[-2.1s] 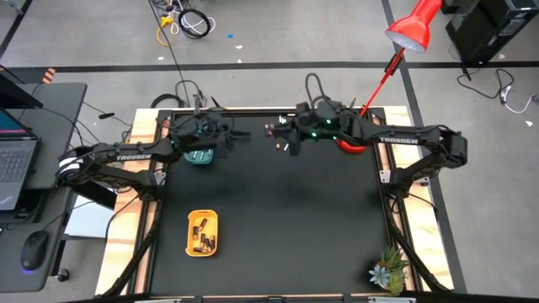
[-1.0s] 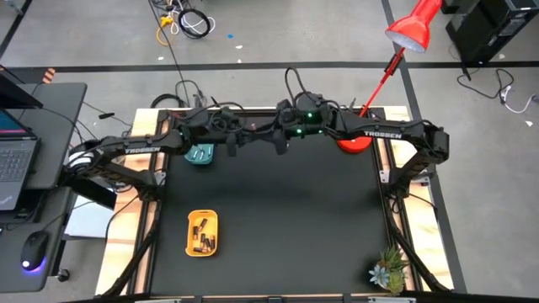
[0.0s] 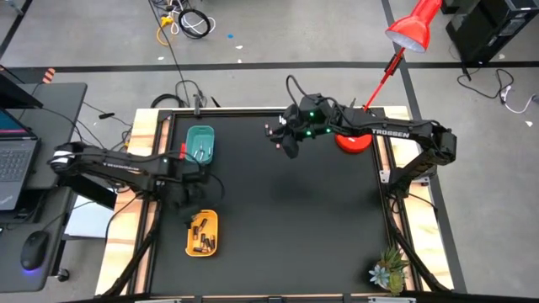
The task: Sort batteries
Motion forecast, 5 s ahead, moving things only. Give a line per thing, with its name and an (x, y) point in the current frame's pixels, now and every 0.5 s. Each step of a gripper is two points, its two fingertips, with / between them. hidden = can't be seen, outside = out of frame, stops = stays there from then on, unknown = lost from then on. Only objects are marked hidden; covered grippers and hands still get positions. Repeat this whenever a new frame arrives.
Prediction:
black and copper battery: (193, 219) (205, 226) (210, 228) stops
slim silver battery: hidden hidden hidden hidden (286, 146) (297, 150) (319, 158) (319, 160) hidden hidden (308, 153)
robot's left gripper: (189, 227)/(190, 228) (197, 231)/(201, 232) (204, 236)/(207, 236) (249, 184)/(248, 183) (254, 145)/(255, 145) (255, 146)/(255, 146) (255, 147)/(255, 146) (254, 144)/(254, 144) stops
robot's right gripper: (270, 141)/(273, 134) (270, 140)/(272, 134) (270, 140)/(272, 133) (279, 139)/(283, 133) (285, 155)/(287, 144) (285, 154)/(286, 145) (289, 155)/(290, 148) (308, 153)/(311, 148) (316, 160)/(319, 156) (321, 164)/(322, 162) (308, 156)/(309, 155)

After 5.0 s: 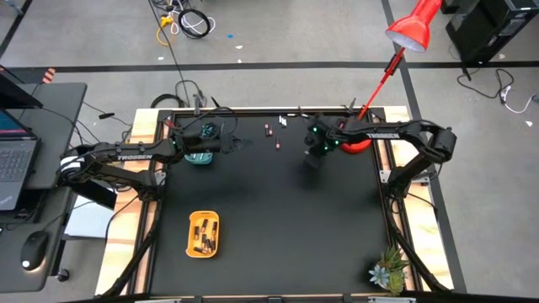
slim silver battery: (308, 153) (273, 129) (260, 127) (260, 129) hidden hidden hidden hidden hidden hidden hidden
robot's left gripper: (253, 141)/(253, 141) (253, 140)/(254, 143) (267, 132)/(269, 138) (270, 131)/(270, 132) (246, 130)/(247, 131) (204, 148)/(206, 148) (200, 141)/(209, 141) (211, 130)/(219, 131) (216, 129)/(223, 130) stops
robot's right gripper: (308, 156)/(309, 155) (273, 133)/(273, 132) (260, 131)/(261, 130) (260, 138)/(261, 136) (264, 139)/(267, 134) (265, 139)/(267, 134) (270, 137)/(274, 132) (274, 144)/(279, 139) (277, 146)/(284, 141) (273, 142)/(281, 138) (276, 149)/(283, 145)

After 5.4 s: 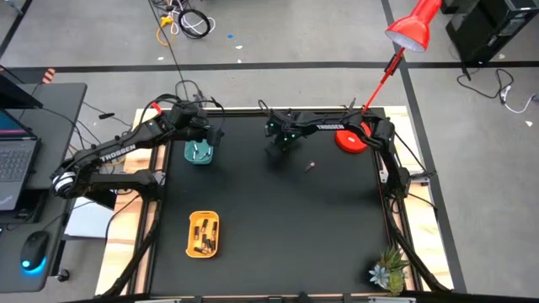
black and copper battery: (310, 167) (326, 183) (341, 200) hidden hidden hidden hidden (274, 146) (268, 136) (265, 130) (264, 130)
robot's left gripper: (217, 132)/(224, 134) (220, 134)/(226, 137) (225, 129)/(230, 132) (225, 129)/(230, 132) (225, 130)/(231, 133) (226, 131)/(231, 135) (227, 131)/(231, 134) (237, 132)/(239, 138) (252, 122)/(254, 130) (260, 125)/(261, 133) (267, 123)/(268, 129)
robot's right gripper: (278, 150)/(278, 150) (328, 191)/(329, 189) (342, 207)/(342, 206) (335, 198)/(336, 196) (351, 203)/(349, 191) (351, 205)/(349, 198) (332, 200)/(332, 198) (289, 173)/(290, 171) (266, 143)/(267, 141) (263, 137)/(264, 136) (262, 137)/(263, 136)

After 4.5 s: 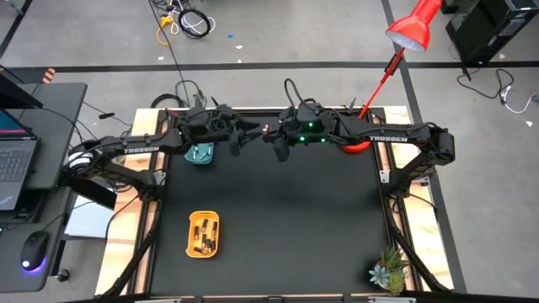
black and copper battery: (265, 130) (264, 130) hidden (224, 168) (209, 201) (203, 232) (204, 239) stops
robot's left gripper: (260, 125)/(261, 133) (267, 123)/(268, 129) (269, 129)/(269, 130) (249, 132)/(249, 134) (211, 208)/(211, 209) (213, 225)/(213, 227) (210, 230)/(214, 236) (206, 215)/(210, 223) (222, 182)/(226, 190) (227, 173)/(230, 180) (230, 172)/(234, 179)
robot's right gripper: (263, 137)/(264, 136) (262, 137)/(263, 136) (261, 138)/(263, 134) (268, 144)/(272, 135) (270, 141)/(274, 134) (264, 148)/(266, 141) (269, 144)/(272, 138) (277, 124)/(281, 118) (300, 111)/(305, 107) (304, 114)/(308, 109) (307, 119)/(311, 115)

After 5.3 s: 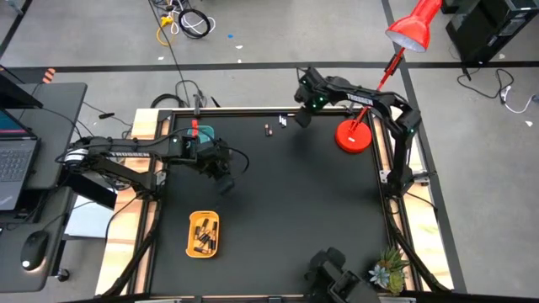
robot's left gripper: (230, 172)/(234, 179) (230, 172)/(234, 179) (231, 171)/(235, 178) (231, 171)/(235, 178) (229, 175)/(231, 182) (226, 177)/(228, 185) (227, 174)/(229, 181) (234, 170)/(237, 177) (231, 166)/(235, 172) (210, 144)/(212, 147) (197, 142)/(200, 145)
robot's right gripper: (300, 116)/(303, 112) (299, 103)/(300, 100) (310, 129)/(310, 129) (283, 149)/(283, 148) (260, 178)/(260, 178) (296, 181)/(296, 181) (316, 196)/(316, 195) (294, 230)/(294, 230) (255, 200)/(254, 200) (248, 178)/(248, 178) (239, 165)/(238, 165)

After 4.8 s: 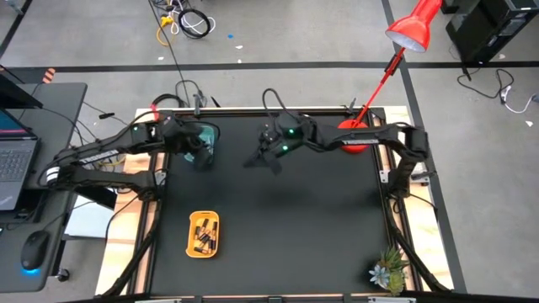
robot's left gripper: (206, 143)/(208, 145) (192, 143)/(194, 146) (199, 138)/(201, 141) (217, 140)/(219, 143) (223, 140)/(225, 142) stops
robot's right gripper: (243, 166)/(243, 166) (235, 150)/(236, 150) (266, 125)/(269, 124) (285, 124)/(290, 121) (284, 123)/(290, 120) (257, 109)/(262, 105) (272, 104)/(277, 101) (296, 115)/(301, 111) (305, 118)/(309, 114) (306, 124)/(309, 119) (305, 126)/(305, 125)

